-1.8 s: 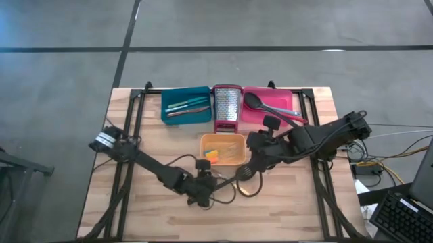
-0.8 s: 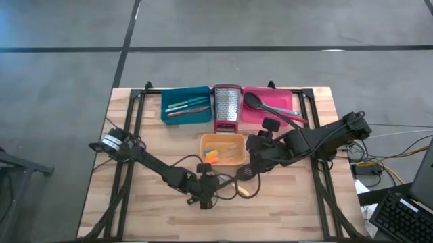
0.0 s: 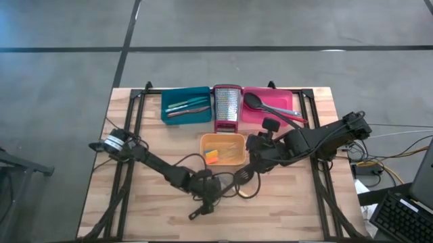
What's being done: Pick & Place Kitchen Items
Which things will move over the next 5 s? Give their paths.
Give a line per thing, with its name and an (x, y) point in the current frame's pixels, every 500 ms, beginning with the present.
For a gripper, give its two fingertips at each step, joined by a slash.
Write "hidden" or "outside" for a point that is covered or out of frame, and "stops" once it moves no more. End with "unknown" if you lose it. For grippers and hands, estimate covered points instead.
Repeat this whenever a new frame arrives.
black slotted spoon: (222, 192) (223, 194) (223, 194) (227, 189) (231, 184) (231, 174) (226, 158) (222, 142) (215, 136) (205, 145) (207, 134)
cream-handled knife: (231, 184) (232, 188) (233, 188) (230, 195) (228, 201) (227, 205) stops
robot's left gripper: (216, 194)/(216, 200) (218, 196)/(218, 202) (218, 195)/(217, 205) (216, 202)/(216, 203) (217, 198)/(216, 199) (221, 164)/(221, 166) (217, 164)/(217, 165) (216, 148)/(216, 149) (214, 135)/(214, 137) (211, 147)/(211, 148) (212, 136)/(212, 138)
robot's right gripper: (252, 142)/(252, 139) (251, 143)/(253, 138) (251, 144)/(253, 137) (251, 143)/(253, 138) (252, 141)/(253, 139) (254, 142)/(255, 141) (257, 139)/(257, 138) (262, 144)/(262, 144) (256, 161)/(256, 161) (240, 151)/(246, 146) (234, 151)/(244, 141)

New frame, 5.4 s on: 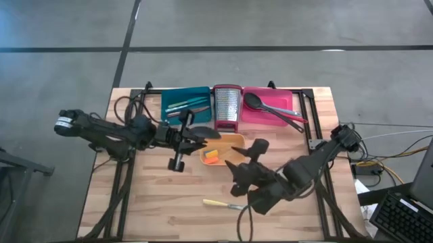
black slotted spoon: (197, 140) (183, 137) (182, 136) (182, 135) (181, 134) (187, 116) (198, 99) (230, 88) (250, 87) (267, 100) (272, 111)
robot's left gripper: (206, 141)/(206, 143) (194, 139)/(193, 141) (186, 137)/(185, 138) (186, 136)/(186, 138) (190, 137)/(189, 139) (192, 136)/(192, 139) (183, 119)/(182, 132) (187, 124)/(187, 137) stops
robot's right gripper: (227, 159)/(233, 147) (209, 153)/(212, 140) (193, 149)/(194, 137) (186, 141)/(186, 132) (181, 136)/(182, 130) (185, 133)/(185, 132) (225, 116)/(225, 115) (264, 117)/(264, 117) (275, 115)/(275, 115) (292, 126)/(292, 126) (295, 137)/(295, 137)

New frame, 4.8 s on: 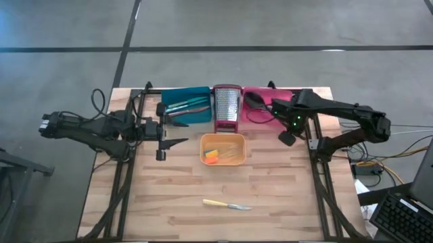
robot's left gripper: (189, 126)/(189, 138) (189, 126)/(189, 138) (189, 126)/(189, 138) (189, 126)/(189, 139) (189, 126)/(189, 139) (189, 127)/(189, 139) (196, 161)/(193, 172) (197, 184)/(193, 194) (205, 195)/(201, 204) (207, 197)/(203, 206) (208, 198)/(205, 207)
robot's right gripper: (295, 134)/(296, 134) (293, 136)/(293, 135) (292, 133)/(293, 132) (293, 123)/(296, 119) (286, 111)/(292, 104) (271, 95)/(276, 90) (271, 92)/(272, 90) (271, 92)/(272, 91) (271, 93)/(272, 92) (266, 97)/(266, 97) (264, 98)/(264, 97)

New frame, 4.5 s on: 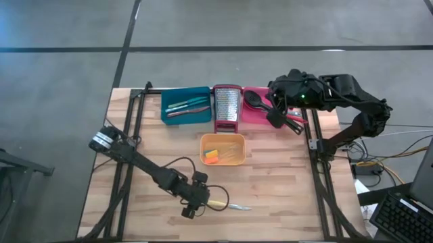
cream-handled knife: (227, 205) (226, 205) (226, 205) (223, 202) (211, 165) (196, 117) (192, 102) (190, 97) (190, 98) (187, 104) (186, 107)
robot's left gripper: (207, 197)/(204, 206) (208, 198)/(205, 207) (210, 196)/(208, 204) (207, 196)/(206, 199) (191, 166)/(191, 170) (179, 122)/(180, 126) (169, 104)/(171, 107) (171, 102)/(172, 105) (171, 101)/(172, 105) (171, 106)/(172, 109) (172, 111)/(173, 113)
robot's right gripper: (266, 97)/(266, 97) (265, 98)/(265, 98) (285, 114)/(285, 113) (292, 127)/(292, 127) (298, 122)/(298, 122) stops

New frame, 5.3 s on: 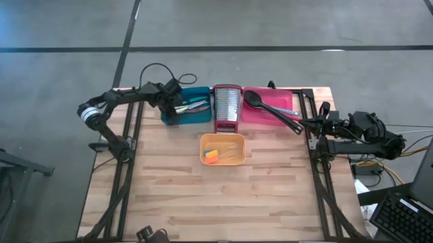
robot's left gripper: (171, 111)/(173, 115) (176, 102)/(181, 110) (189, 100)/(190, 111) (181, 132)/(174, 147) (173, 139)/(170, 153) (173, 144)/(170, 158) stops
robot's right gripper: (297, 122)/(297, 122) (297, 122)/(297, 122) (297, 122)/(297, 122) (297, 122)/(297, 122) (297, 122)/(297, 122) (297, 122)/(297, 122) (297, 122)/(297, 122) (297, 121)/(297, 121) (280, 127)/(280, 127) (273, 135)/(273, 134) (273, 135)/(273, 135)

